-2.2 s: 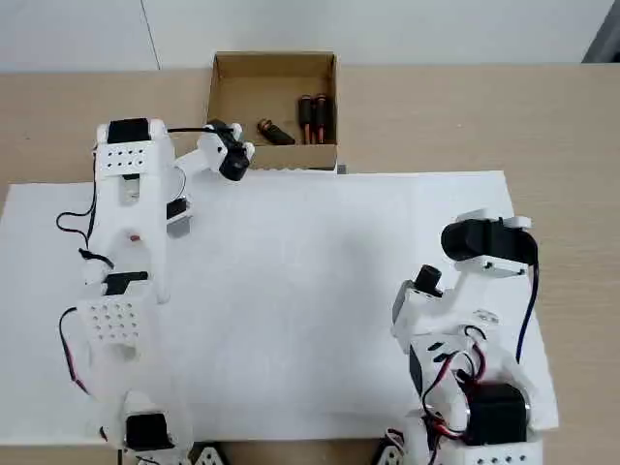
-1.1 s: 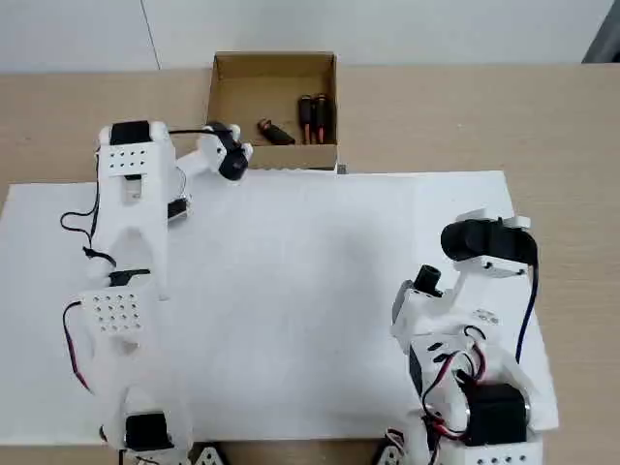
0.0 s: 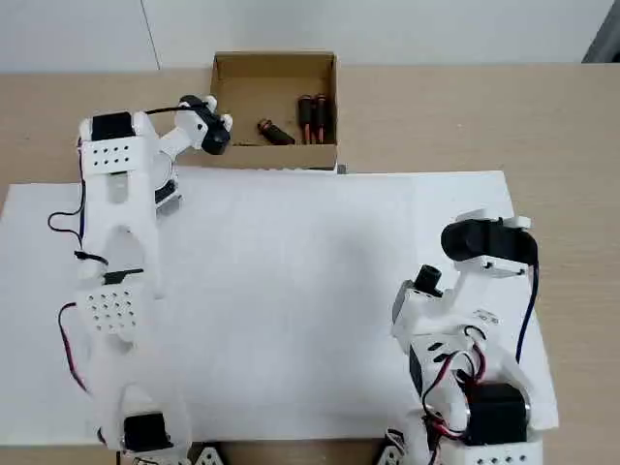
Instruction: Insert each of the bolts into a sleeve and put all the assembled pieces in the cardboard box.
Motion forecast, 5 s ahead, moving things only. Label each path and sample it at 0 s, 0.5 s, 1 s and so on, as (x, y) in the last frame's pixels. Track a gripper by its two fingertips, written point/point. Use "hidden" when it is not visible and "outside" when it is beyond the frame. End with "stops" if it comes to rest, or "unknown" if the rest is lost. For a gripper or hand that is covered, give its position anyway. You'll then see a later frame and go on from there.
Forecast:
copper-coloured bolt: hidden hidden hidden hidden hidden hidden (244, 237) (255, 246) (269, 256) (274, 263) (283, 275)
black sleeve: (426, 281) (427, 279) (428, 277) (429, 276) hidden hidden hidden (304, 296) (297, 293) stops
left gripper: (149, 201)/(162, 212) (165, 186)/(178, 198) (181, 172)/(194, 183) (196, 165)/(210, 175) (209, 188)/(225, 194) (222, 210)/(241, 213) (226, 224)/(249, 221) (229, 229)/(256, 223) (243, 238)/(270, 232) (250, 245)/(276, 242) (260, 258)/(284, 261)
right gripper: (409, 282)/(438, 293) (410, 280)/(440, 289) (412, 278)/(441, 286) (409, 277)/(438, 283) (388, 281)/(416, 281) (368, 285)/(394, 280) (333, 297)/(357, 284) (295, 307)/(317, 289) (287, 301)/(309, 285) stops

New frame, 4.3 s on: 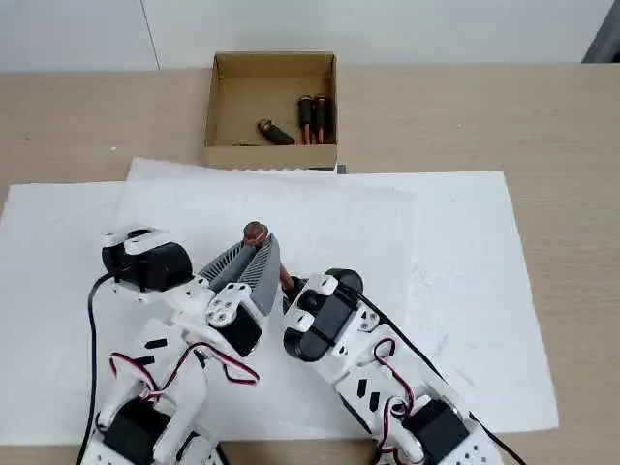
copper-coloured bolt: (271, 259) (279, 270) (287, 282) (295, 294) (318, 285) (340, 276) (372, 267) hidden hidden hidden hidden
black sleeve: (297, 293) (297, 293) (297, 293) (297, 293) (318, 282) (338, 272) (371, 264) hidden hidden hidden hidden
left gripper: (246, 240)/(272, 234) (256, 253)/(281, 253) (265, 266)/(289, 272) (275, 279)/(297, 291) (232, 270)/(253, 275) (189, 262)/(209, 260) stops
right gripper: (287, 301)/(309, 285) (287, 301)/(309, 285) (287, 301)/(309, 285) (287, 301)/(309, 285) (307, 290)/(330, 276) (326, 279)/(351, 266) (351, 243)/(379, 235) (330, 176)/(356, 167) (301, 125)/(324, 115) (292, 128)/(313, 117) (283, 131)/(302, 119)

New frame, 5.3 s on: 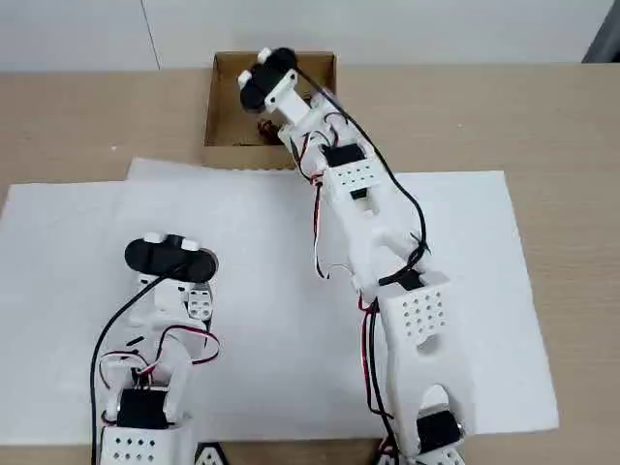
right gripper: (279, 134)/(312, 108) (278, 135)/(316, 105) (273, 128)/(315, 98) (313, 149)/(351, 128) (352, 171)/(387, 159) (391, 192)/(423, 189) (407, 264)/(427, 259) (411, 305)/(427, 301) (410, 321)/(423, 319) stops

